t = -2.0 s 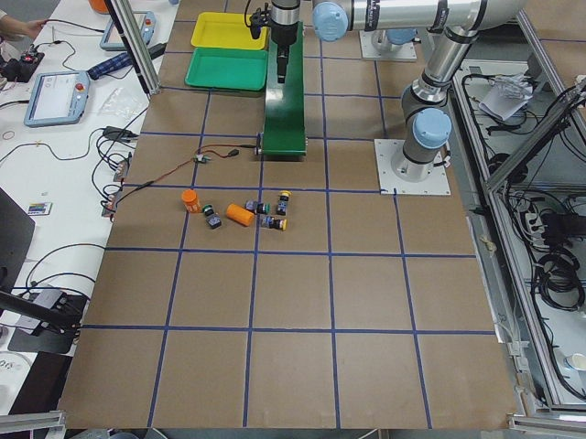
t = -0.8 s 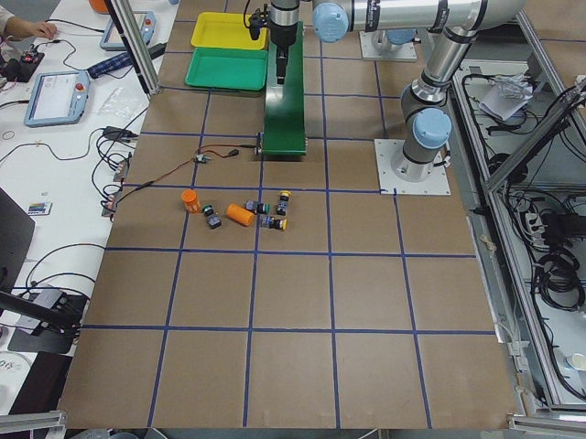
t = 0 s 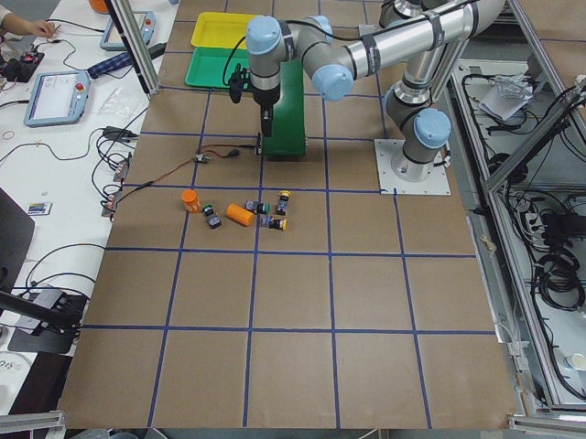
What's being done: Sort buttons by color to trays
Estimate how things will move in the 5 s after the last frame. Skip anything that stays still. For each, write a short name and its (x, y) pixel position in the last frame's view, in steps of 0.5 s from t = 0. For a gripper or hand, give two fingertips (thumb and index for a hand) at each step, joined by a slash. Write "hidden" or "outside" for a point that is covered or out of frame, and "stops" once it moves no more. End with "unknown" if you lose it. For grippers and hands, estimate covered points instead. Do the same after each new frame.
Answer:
plain orange cylinder: (240, 215) (240, 215) (240, 215) (240, 215) (239, 215) (244, 194) (252, 164) (262, 145) (275, 136) (287, 128) (289, 123)
human hand: (49, 36)/(56, 30) (49, 37)/(57, 33) (49, 38)/(57, 35) (49, 39)/(58, 36) (49, 37)/(58, 35) (42, 42)/(50, 41) (32, 50)/(38, 50) (27, 54)/(32, 54) stops
robot's left gripper: (267, 139)/(269, 116) (252, 176)/(255, 152) (233, 201)/(242, 179) (236, 222)/(246, 201) (238, 224)/(246, 208) (236, 216)/(243, 204) (239, 173)/(250, 164) (261, 137)/(274, 134) (272, 133)/(285, 131) (271, 130)/(292, 127) (256, 121)/(280, 118)

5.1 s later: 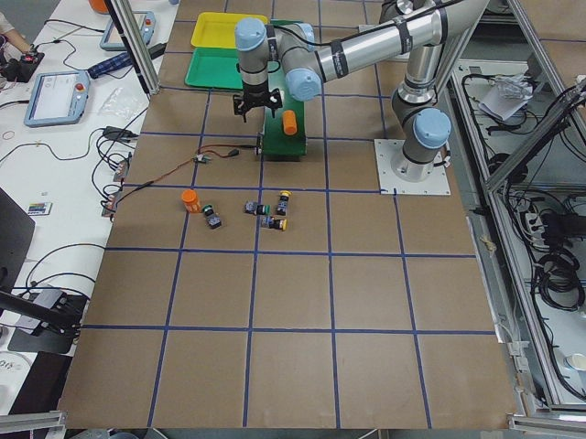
plain orange cylinder: (289, 123) hidden hidden hidden hidden (285, 106) hidden hidden hidden hidden hidden
orange cylinder with white print: (190, 200) (190, 200) (190, 200) (190, 200) (190, 200) (190, 200) (221, 168) (255, 132) (271, 128) (285, 124) hidden
robot's left gripper: (248, 121)/(273, 117) (209, 146)/(236, 139) (178, 181)/(205, 176) (175, 199)/(201, 189) (179, 205)/(203, 195) (186, 204)/(200, 196) (201, 176)/(213, 168) (249, 137)/(260, 129) (271, 129)/(282, 123) (280, 128)/(290, 121) (272, 125)/(291, 113)

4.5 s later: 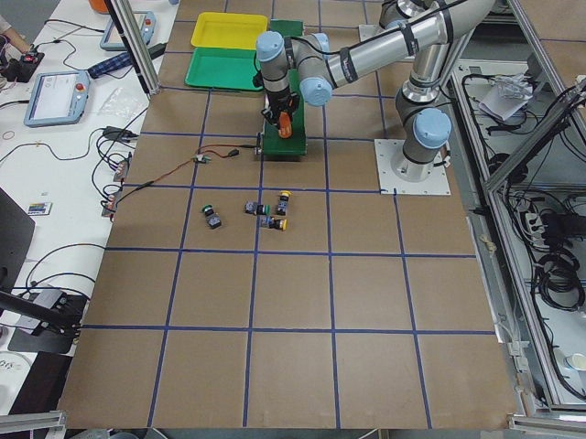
orange cylinder with white print: (285, 124) hidden hidden hidden hidden (285, 111) (285, 108) (285, 105) (285, 102) (285, 99) hidden
green push button: (211, 217) (211, 217) (211, 217) (211, 217) (211, 217) (212, 217) (212, 216) (212, 215) (230, 181) (261, 143) (276, 126)
robot's left gripper: (279, 128)/(290, 121) (273, 126)/(291, 115) (256, 133)/(275, 117) (231, 176)/(252, 158) (202, 214)/(225, 198) (202, 227)/(223, 211) (208, 227)/(227, 211) (214, 222)/(222, 214) (231, 184)/(238, 174) (271, 147)/(272, 137) (287, 133)/(286, 124)

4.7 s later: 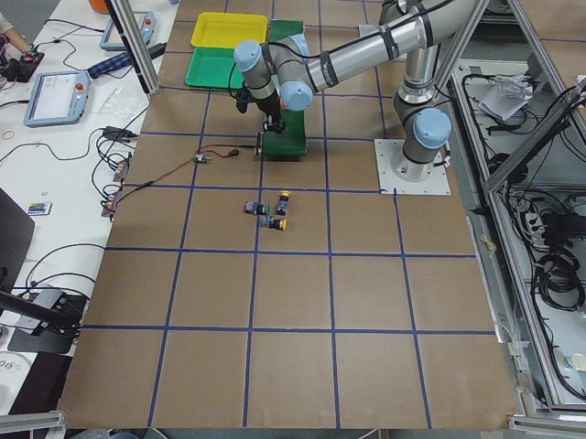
plain orange cylinder: hidden hidden hidden (286, 59) (286, 57) (286, 55) (286, 52) (286, 50) (286, 47) (286, 44) (286, 42)
orange cylinder with white print: (285, 98) hidden hidden hidden hidden (286, 81) (286, 78) (286, 76) hidden hidden hidden
green push button: (275, 126) (278, 125) (281, 124) (284, 122) (284, 120) (285, 117) (285, 113) (285, 110) (285, 107) (285, 104) (285, 101)
green push button: (257, 208) (257, 208) (257, 208) (257, 208) (257, 208) (256, 202) (254, 190) (255, 175) (266, 157) (276, 139) (281, 129)
robot's left gripper: (279, 134)/(280, 125) (289, 134)/(288, 126) (279, 136)/(279, 117) (256, 165)/(259, 144) (248, 212)/(254, 189) (251, 219)/(256, 198) (252, 213)/(254, 203) (252, 172)/(254, 163) (273, 143)/(274, 134) (278, 139)/(278, 129) (269, 147)/(271, 127)

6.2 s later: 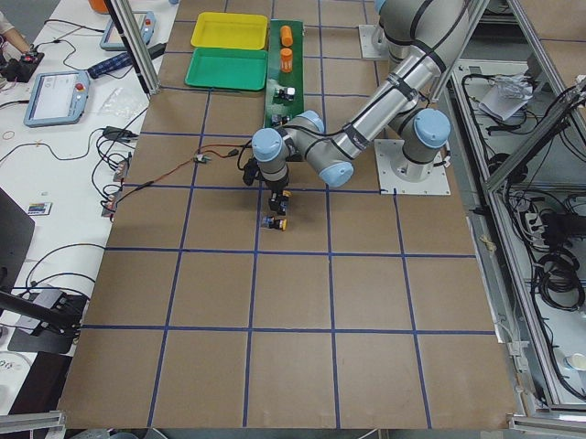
plain orange cylinder: (286, 36) (286, 33) (287, 31) (287, 29) (287, 27) (287, 24) (287, 22) (287, 20) hidden hidden hidden
orange cylinder with white print: (286, 60) (286, 57) (286, 55) (286, 52) (286, 50) (286, 47) (287, 45) (287, 42) hidden hidden hidden
green push button: (285, 93) (285, 90) (285, 87) (285, 84) (285, 81) (285, 78) (285, 76) (285, 73) hidden hidden hidden
green push button: (282, 120) (282, 116) (282, 113) (282, 111) (282, 107) (282, 104) (282, 101) (282, 98) (282, 95) (282, 92) (282, 90)
yellow push button: (283, 202) (283, 202) (283, 202) (283, 202) (283, 202) (283, 201) (283, 200) (280, 179) (282, 161) (284, 142) (285, 128)
robot's left gripper: (279, 208)/(285, 186) (278, 209)/(281, 186) (279, 208)/(276, 186) (281, 212)/(273, 190) (288, 214)/(273, 196) (290, 214)/(272, 199) (282, 208)/(274, 201) (277, 188)/(271, 181) (277, 143)/(276, 136) (279, 130)/(282, 124) (278, 133)/(281, 126)
robot's right gripper: outside (308, 1)/outside (305, 7)/outside (306, 13)/(307, 1) (306, 15)/(307, 3) (303, 23)/(303, 11) (296, 36)/(297, 24) (286, 56)/(288, 43) (283, 70)/(286, 57) (282, 77)/(284, 65) (281, 74)/(282, 69)

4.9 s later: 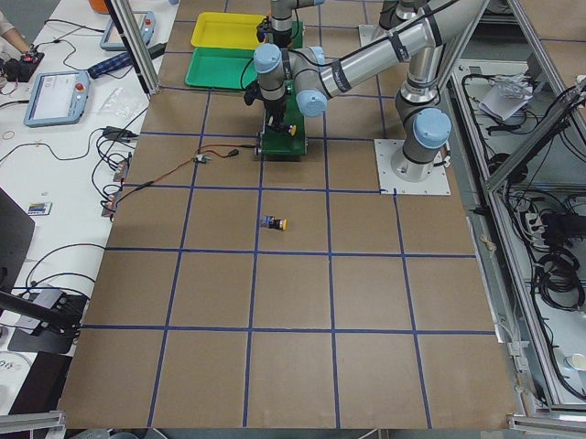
orange cylinder with white print: hidden hidden hidden (287, 28) (287, 25) (287, 23) (287, 21) (287, 18) stops
green push button: (282, 90) hidden hidden hidden hidden (283, 75) (283, 72) (283, 70) (281, 66) (268, 57) (256, 49)
yellow push button: (285, 129) (285, 127) (285, 124) (285, 122) (285, 118) (285, 115) (285, 111) (285, 108) (285, 106) hidden hidden
yellow push button: (274, 223) (274, 223) (274, 223) (274, 223) (274, 223) (274, 223) (274, 223) (271, 212) (269, 195) (276, 166) (284, 137)
robot's left gripper: (278, 132)/(281, 125) (279, 133)/(280, 126) (275, 132)/(278, 115) (261, 172)/(265, 151) (255, 201)/(261, 179) (262, 221)/(266, 198) (267, 231)/(270, 208) (270, 225)/(271, 216) (262, 196)/(263, 188) (269, 147)/(270, 140) (281, 134)/(281, 127)
robot's right gripper: (282, 76)/(283, 70) (270, 63)/(272, 57) (243, 52)/(245, 47) (236, 59)/(238, 54) (238, 59)/(242, 51) (254, 47)/(259, 34) (273, 55)/(277, 42) (274, 69)/(277, 56) (277, 75)/(279, 64) (275, 72)/(276, 66) (255, 57)/(257, 52)

